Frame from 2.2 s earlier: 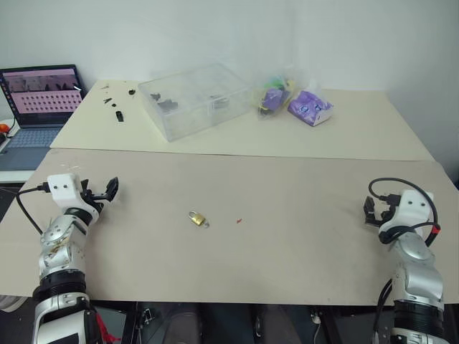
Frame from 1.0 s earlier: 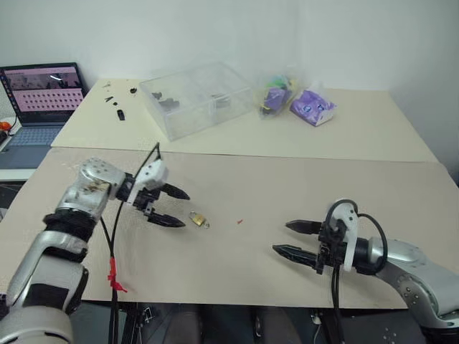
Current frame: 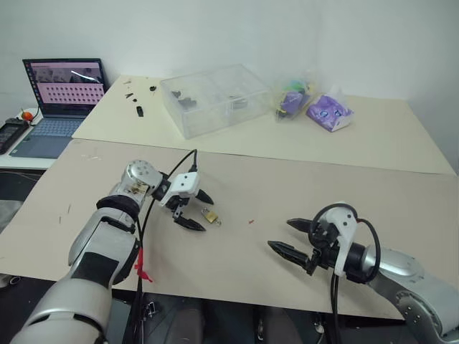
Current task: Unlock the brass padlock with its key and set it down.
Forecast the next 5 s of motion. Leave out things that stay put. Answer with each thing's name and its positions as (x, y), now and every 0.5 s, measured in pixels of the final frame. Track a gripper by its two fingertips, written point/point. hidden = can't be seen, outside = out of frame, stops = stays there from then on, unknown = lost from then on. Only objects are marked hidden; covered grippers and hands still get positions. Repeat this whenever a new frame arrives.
brass padlock: (209, 215) (209, 214) (210, 212) (211, 205) (212, 198) (212, 194) (211, 194) (210, 196) (208, 197) stops
small silver key: (218, 222) (219, 218) (220, 214) (222, 207) (224, 201) (225, 196) (224, 196) (222, 198) (221, 199) stops
left gripper: (206, 230)/(214, 204) (211, 224)/(215, 208) (215, 219)/(217, 209) (217, 213)/(219, 202) (218, 207)/(221, 196) (219, 203)/(221, 191) (218, 203)/(220, 191) (217, 204)/(219, 192) (215, 206)/(217, 194) stops
right gripper: (268, 242)/(286, 221) (269, 240)/(289, 220) (268, 234)/(287, 217) (251, 212)/(263, 212) (234, 191)/(240, 206) (224, 179)/(226, 202) (223, 179)/(225, 202) (222, 185)/(225, 202) (222, 191)/(224, 201) (221, 196)/(223, 201) (219, 200)/(220, 203)

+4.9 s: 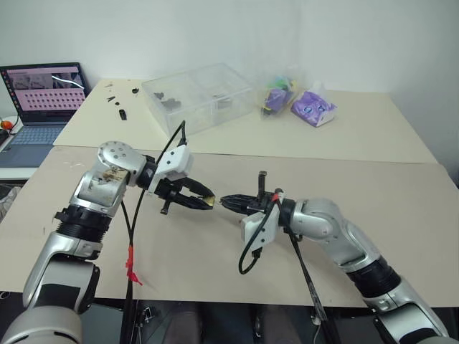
right gripper: (220, 199)/(221, 203) (215, 204)/(216, 205) (223, 191)/(224, 201) (225, 180)/(227, 199) (218, 188)/(221, 207) (218, 189)/(220, 204) (219, 194)/(220, 199) (218, 192)/(220, 202) stops

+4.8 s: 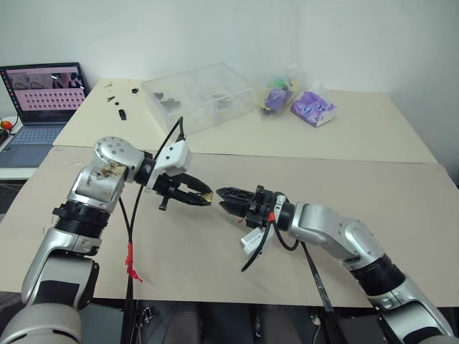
left gripper: (211, 204)/(213, 193) (212, 204)/(213, 193) (212, 205)/(214, 193) (212, 206)/(214, 193) (211, 205)/(214, 193) (211, 202)/(213, 191) (212, 203)/(213, 191) (213, 204)/(215, 192) (215, 205)/(216, 191) (216, 207)/(218, 189) (217, 208)/(220, 187)

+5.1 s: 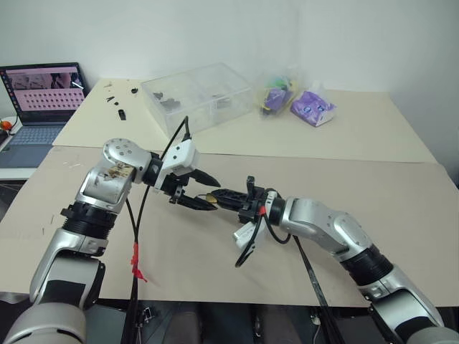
brass padlock: (207, 198) (208, 198) (211, 195) (213, 188) (214, 178) (216, 179) (222, 194) (228, 209) (226, 224) (226, 229) (228, 233)
left gripper: (217, 209)/(221, 186) (214, 186)/(214, 162) (203, 177)/(203, 175) (208, 185)/(208, 183) (210, 184)/(210, 182) (208, 187)/(208, 185) (201, 194)/(201, 192) (195, 201)/(195, 199) (192, 220)/(192, 218) (194, 227)/(194, 225) (200, 227)/(200, 225)
right gripper: (210, 193)/(213, 201) (212, 192)/(214, 200) (215, 190)/(218, 197) (217, 183)/(220, 190) (218, 173)/(221, 180) (221, 175)/(224, 182) (226, 191)/(229, 198) (232, 207)/(235, 214) (229, 220)/(232, 228) (229, 221)/(229, 234) (241, 221)/(239, 244)

